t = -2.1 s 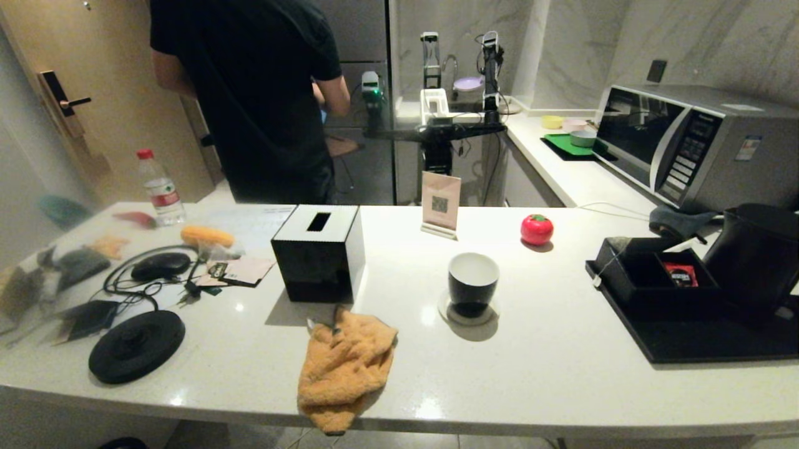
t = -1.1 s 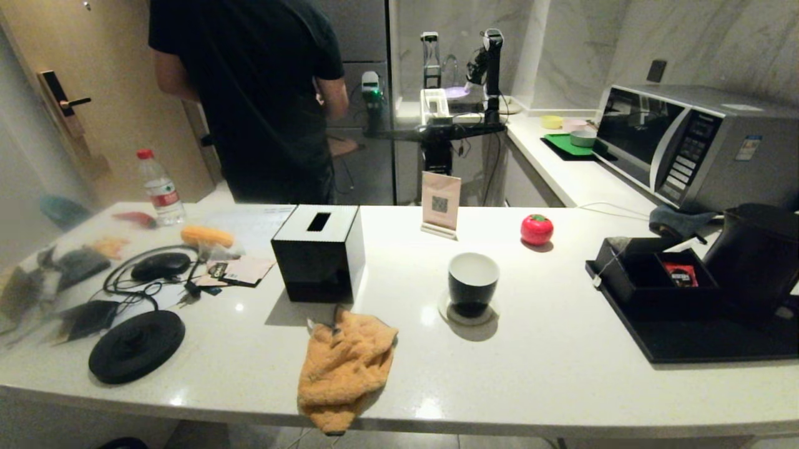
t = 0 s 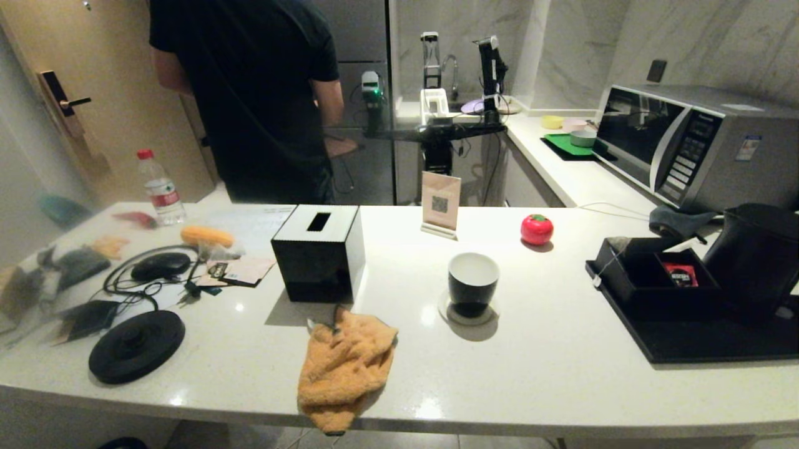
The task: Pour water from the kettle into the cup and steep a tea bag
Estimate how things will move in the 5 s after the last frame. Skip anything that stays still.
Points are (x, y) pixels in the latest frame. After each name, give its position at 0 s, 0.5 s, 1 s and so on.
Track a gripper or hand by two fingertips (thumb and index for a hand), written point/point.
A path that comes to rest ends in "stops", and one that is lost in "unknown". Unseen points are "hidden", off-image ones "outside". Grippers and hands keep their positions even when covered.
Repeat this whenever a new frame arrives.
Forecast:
black electric kettle: (764, 259) (764, 259) (764, 259) (764, 259) (758, 259) (731, 258) (707, 257) stops
purple plate: (474, 106) (469, 100) (468, 105) (469, 108) (467, 109) (457, 108) (448, 109) stops

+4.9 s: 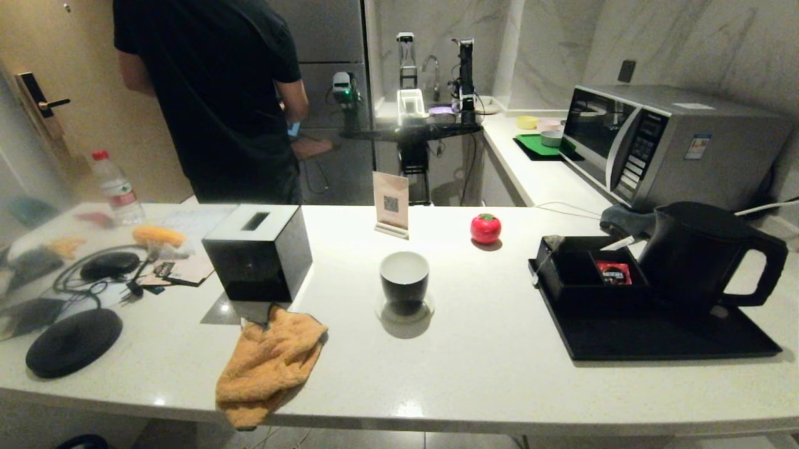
robot's right gripper: outside outside outside outside (782, 315)/outside (769, 300)/outside (757, 288)/outside (756, 290)/outside (743, 288)/outside (743, 277)/outside (738, 268)/outside

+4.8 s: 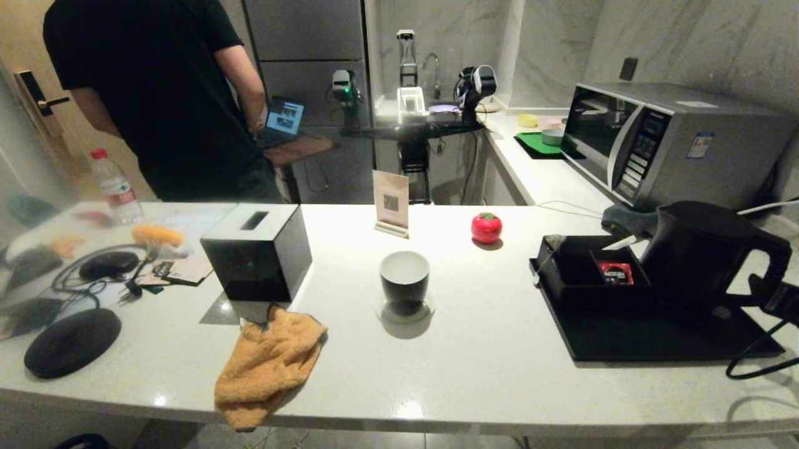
human hand on the right: (251, 130)/(258, 132) (255, 133)/(266, 136) (254, 125)/(264, 128) (250, 121)/(258, 123) (248, 120)/(257, 122) (248, 120)/(257, 123) (253, 119)/(262, 122) (273, 150)/(285, 154) (269, 173)/(277, 179) (267, 177)/(275, 183) (260, 153)/(269, 158)
robot's right gripper: (739, 272)/outside (734, 264)/outside (729, 253)/(796, 273) (725, 249)/(793, 266) (729, 251)/outside (737, 237)/outside (737, 236)/outside (754, 242)/(786, 250) (755, 241)/(774, 246) (758, 236)/(777, 240) (766, 229)/(786, 235)

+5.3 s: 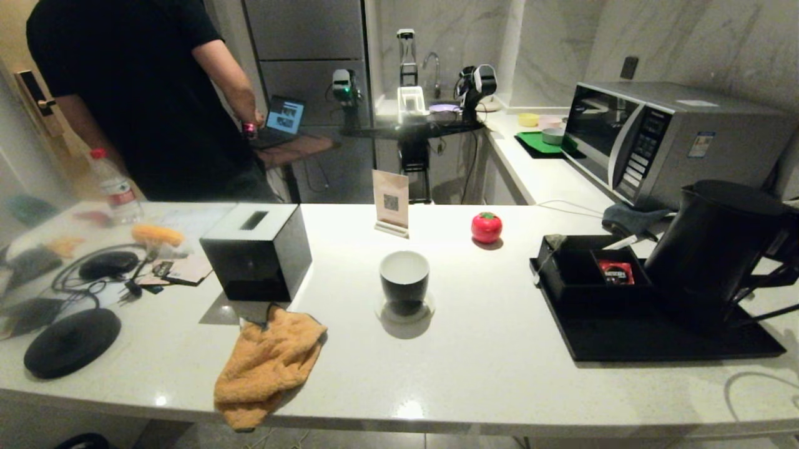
black electric kettle: (717, 244) (721, 231) (703, 217) (661, 204) (609, 200) (571, 210) (548, 224) (541, 226) (527, 219) (515, 218) (506, 222)
human hand on the right: (251, 125)/(260, 127) (250, 123)/(258, 126) (250, 123)/(258, 126) (250, 124)/(259, 126) (256, 134)/(265, 139) (269, 179)/(281, 186) (262, 172)/(269, 179) (265, 175)/(272, 180) (271, 181)/(278, 187) (276, 196)/(286, 202) (251, 203)/(265, 208)
robot's right gripper: (775, 221)/(794, 226) (786, 206)/outside (767, 185)/(787, 190) (711, 168)/(730, 172) (657, 160)/(676, 162) (616, 167)/(635, 168) (594, 175)/(613, 174) (584, 174)/(602, 172) (569, 165)/(587, 162) (550, 158)/(568, 153) (537, 163)/(554, 157)

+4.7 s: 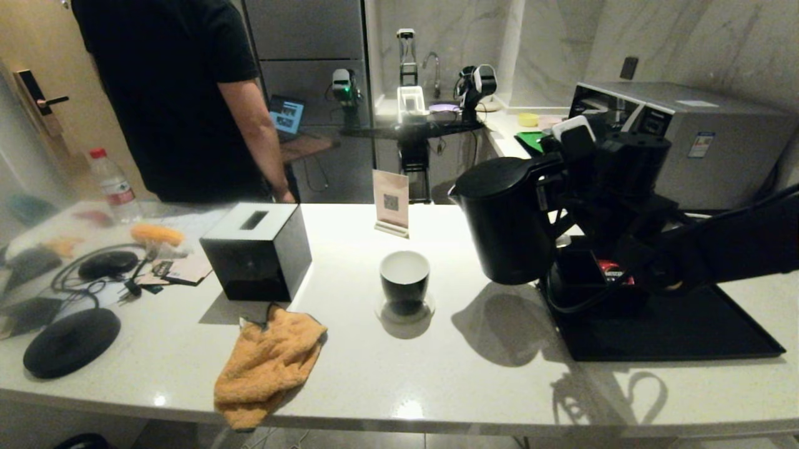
black electric kettle: (509, 220) (503, 225) (496, 224) (492, 230) (485, 232) (479, 232) (472, 232) (474, 234) (477, 236) (478, 238) (471, 239)
human hand on the right: (278, 203)/(290, 210) (226, 203)/(243, 206) (204, 203)/(225, 206) (201, 203)/(222, 206) (207, 177)/(225, 180) (214, 143)/(228, 148) (221, 110)/(231, 116) (221, 117)/(231, 123) (221, 123)/(232, 129) (220, 126)/(231, 132) (220, 200)/(238, 202)
robot's right gripper: (543, 161)/(560, 155) (532, 164)/(549, 157) (521, 159)/(537, 151) (509, 162)/(524, 152) (496, 159)/(510, 148) (489, 163)/(502, 152) (479, 164)/(491, 153) (478, 167)/(489, 155) (477, 169)/(488, 157) (474, 171)/(484, 159) (467, 172)/(476, 159)

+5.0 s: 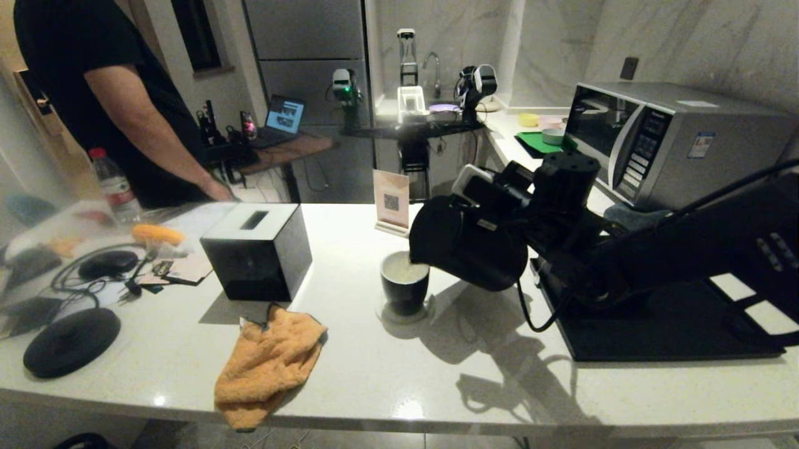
black electric kettle: (471, 239) (469, 239) (469, 240) (468, 241) (468, 241) (470, 239) (475, 233) (480, 226) (498, 217) (527, 205) (553, 195)
human hand on the right: (220, 200)/(238, 202) (194, 198)/(217, 201) (183, 173)/(206, 186) (175, 162)/(200, 182) (172, 162)/(200, 184) (172, 162)/(200, 185) (172, 162)/(200, 185) (172, 162)/(200, 185) (189, 153)/(213, 171) (222, 135)/(238, 146) (250, 120)/(260, 123)
robot's right gripper: (467, 172)/(476, 159) (467, 172)/(476, 159) (468, 172)/(476, 160) (469, 171)/(476, 160) (469, 171)/(476, 160) (471, 173)/(479, 162) (484, 169)/(493, 159) (502, 164)/(513, 155) (520, 153)/(532, 145) (553, 142)/(566, 136) (603, 136)/(619, 131)

